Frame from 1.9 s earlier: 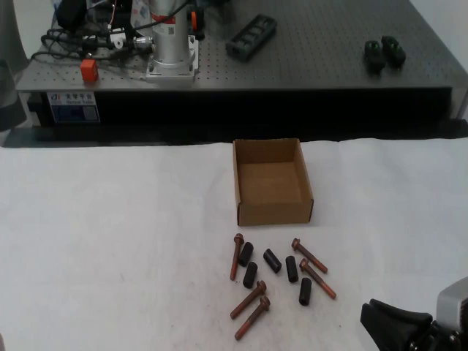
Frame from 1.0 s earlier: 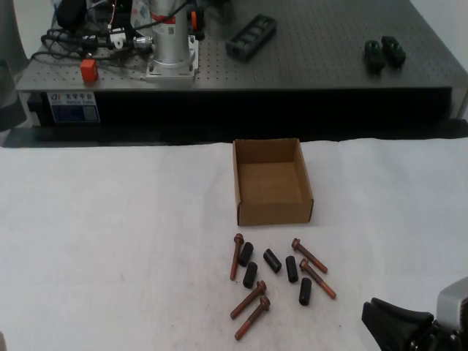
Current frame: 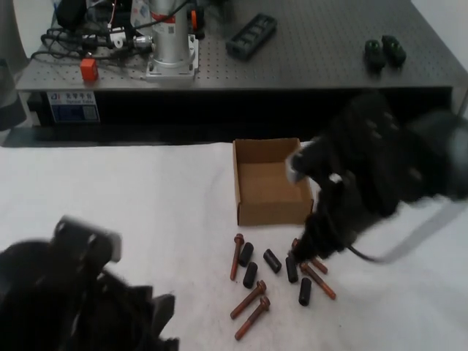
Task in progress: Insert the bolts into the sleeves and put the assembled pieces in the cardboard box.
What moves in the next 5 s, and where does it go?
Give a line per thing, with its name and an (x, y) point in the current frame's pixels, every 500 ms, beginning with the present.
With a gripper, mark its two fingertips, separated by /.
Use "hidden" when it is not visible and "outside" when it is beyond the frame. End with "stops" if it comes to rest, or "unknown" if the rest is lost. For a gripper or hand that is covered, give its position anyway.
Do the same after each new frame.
rusty bolt: (309, 255) (309, 255) (309, 256) (323, 235) (386, 228) (394, 268) (381, 252) (355, 209) (322, 165) (309, 183) (306, 196)
black sleeve: (250, 275) (250, 275) (250, 275) (250, 275) (250, 275) (250, 275) (249, 275) (264, 266) (291, 247) (297, 240) (299, 245)
left gripper: (162, 299)/(171, 304) (165, 279)/(187, 290) (168, 281)/(190, 293) (197, 266)/(218, 278) (239, 256)/(252, 261) (241, 268)/(259, 275) (243, 273)/(256, 279) (260, 263)/(269, 271) (290, 239)/(295, 251) (297, 232)/(302, 245) (299, 238)/(304, 250)
right gripper: (292, 257)/(301, 251) (296, 250)/(313, 243) (300, 260)/(312, 253) (316, 237)/(325, 230) (378, 223)/(386, 215) (386, 260)/(396, 251) (372, 245)/(381, 235) (348, 202)/(357, 192) (318, 159)/(326, 148) (306, 175)/(312, 163) (301, 189)/(308, 178)

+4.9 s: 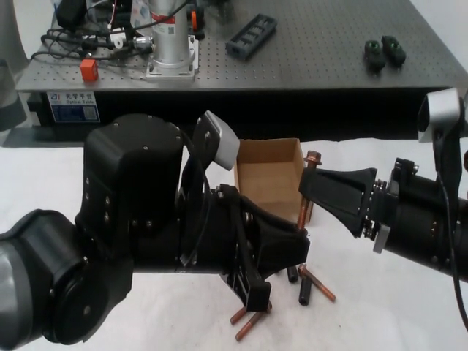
rusty bolt: (307, 194) (302, 205) (292, 214) (275, 200) (265, 173) (266, 178) (263, 189) stops
black sleeve: (299, 247) (297, 234) (292, 219) (277, 192) (267, 167) (267, 174) (263, 187) stops
rusty bolt: (317, 282) (317, 282) (317, 282) (317, 282) (317, 282) (317, 282) (317, 282) (317, 281) (318, 280) (321, 275) (342, 282)
left gripper: (299, 240)/(304, 252) (298, 229)/(302, 242) (294, 214)/(298, 226) (278, 186)/(285, 195) (263, 163)/(272, 168) (261, 171)/(273, 175) (251, 174)/(268, 178) (203, 171)/(222, 177) (165, 183)/(186, 190) (179, 238)/(199, 248) (211, 251)/(230, 261)
right gripper: (302, 186)/(309, 175) (297, 197)/(304, 186) (300, 204)/(311, 190) (326, 225)/(337, 210) (356, 269)/(360, 258) (360, 283)/(366, 270) (345, 268)/(359, 248) (326, 279)/(342, 266) (311, 286)/(326, 279) (315, 276)/(325, 269) (337, 277)/(346, 270)

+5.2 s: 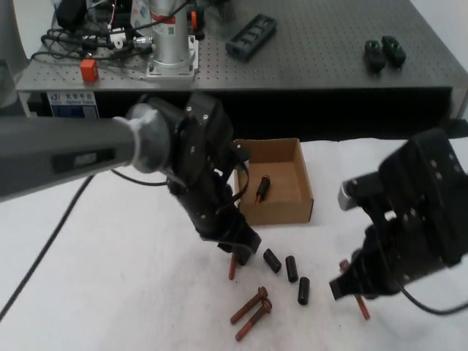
rusty bolt: (355, 289) (359, 299) (360, 305) (344, 267) (318, 204) (308, 190) (301, 184) (295, 201) (275, 195) (258, 166) (257, 178)
black sleeve: (246, 254) (246, 254) (246, 255) (245, 239) (254, 219) (277, 232) (292, 239) (289, 230) (276, 192) (260, 161) (259, 173)
left gripper: (226, 247)/(244, 257) (235, 249)/(253, 256) (240, 253)/(255, 258) (240, 239)/(251, 245) (250, 216)/(259, 223) (277, 225)/(283, 238) (293, 231)/(298, 247) (291, 222)/(296, 237) (278, 186)/(283, 197) (258, 156)/(267, 162) (254, 170)/(264, 175)
right gripper: (350, 282)/(358, 274) (354, 291)/(362, 283) (356, 297)/(364, 289) (339, 260)/(347, 252) (313, 197)/(319, 188) (302, 181)/(309, 171) (295, 174)/(302, 163) (292, 188)/(300, 176) (310, 193)/(317, 180) (353, 220)/(359, 207) (381, 313)/(385, 300)

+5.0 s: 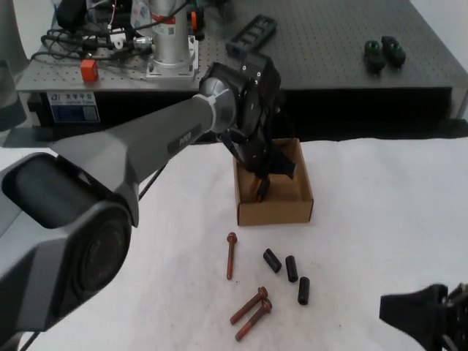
rusty bolt: (263, 189) (277, 195) (287, 199) stops
black sleeve: (263, 187) (279, 193) (290, 197) stops
rusty bolt: (257, 178) (243, 186) (248, 186) (256, 187) stops
black sleeve: (259, 173) (242, 182) (248, 182) (256, 184) stops
rusty bolt: (231, 255) (231, 255) (231, 255) (231, 255) (231, 255) (231, 255) (231, 255) (231, 255) (230, 255) (230, 255) (234, 242)
left gripper: (254, 170)/(264, 175) (247, 137)/(264, 142) (175, 151)/(195, 152) (133, 204)/(152, 209) (125, 218)/(144, 224) (127, 232)/(146, 237) (142, 247)/(161, 253) (170, 249)/(190, 256) (190, 249)/(208, 255) (211, 249)/(227, 255) (228, 237)/(238, 241)
right gripper: (381, 313)/(385, 300) (384, 333)/(388, 320) (331, 294)/(350, 287) (303, 300)/(322, 299) (295, 297)/(310, 298) (297, 292)/(309, 293) (314, 286)/(325, 284) (341, 280)/(351, 273) (349, 288)/(358, 279) (357, 296)/(366, 286) (354, 301)/(361, 289)

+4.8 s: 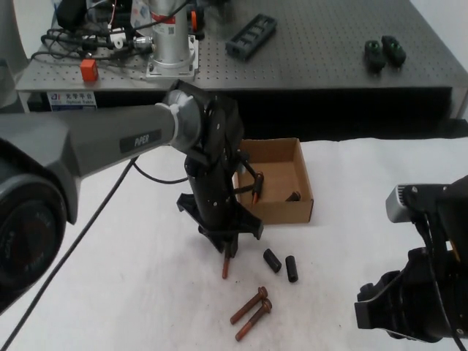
black sleeve: hidden (351, 295) (279, 289) (276, 259) (274, 229) (275, 213) (277, 205) (278, 200) (277, 196) (276, 193) (275, 191)
rusty bolt: (227, 254) (243, 222) (270, 162) (271, 163) (272, 163) (273, 161) (274, 157) (275, 159) (275, 172) (276, 184) (276, 192)
left gripper: (222, 250)/(232, 254) (238, 217)/(248, 221) (270, 143)/(274, 153) (270, 143)/(275, 152) (271, 142)/(275, 152) (272, 139)/(276, 149) (273, 135)/(277, 144) (266, 147)/(272, 158) (248, 183)/(258, 199) (230, 218)/(245, 241) (227, 258)/(242, 278)
right gripper: (361, 300)/(369, 288) (344, 302)/(350, 290) (273, 295)/(279, 282) (270, 264)/(276, 252) (268, 233)/(274, 222) (268, 217)/(274, 206) (270, 211)/(276, 199) (271, 204)/(278, 193) (270, 196)/(280, 189) (269, 189)/(282, 186) (282, 169)/(299, 167)

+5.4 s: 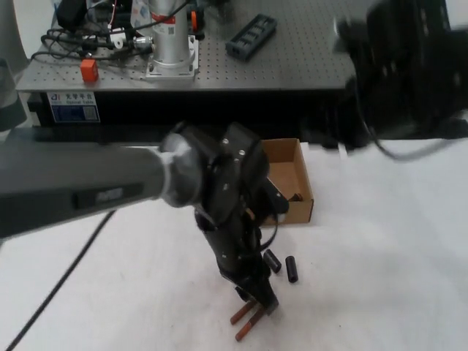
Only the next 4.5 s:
rusty bolt: (249, 306) (248, 303) (232, 272) (196, 239) (172, 250) (205, 239) (240, 196) (248, 197) (252, 204) (266, 215)
black sleeve: (292, 269) (292, 269) (292, 269) (292, 269) (292, 268) (307, 249) (299, 327) (261, 297) (253, 267) (266, 229)
left gripper: (242, 295)/(254, 302) (241, 300)/(252, 308) (228, 269)/(236, 274) (195, 227)/(204, 234) (173, 232)/(182, 240) (206, 222)/(214, 231) (239, 179)/(246, 187) (249, 178)/(255, 186) (253, 186)/(260, 194) (262, 195)/(268, 204)
right gripper: (311, 139)/(330, 135) (339, 192)/(356, 179) (341, 217)/(359, 208) (310, 259)/(329, 257) (288, 268)/(303, 265) (303, 256)/(314, 254) (293, 330)/(301, 321) (254, 302)/(260, 288) (245, 274)/(251, 259) (261, 235)/(267, 222)

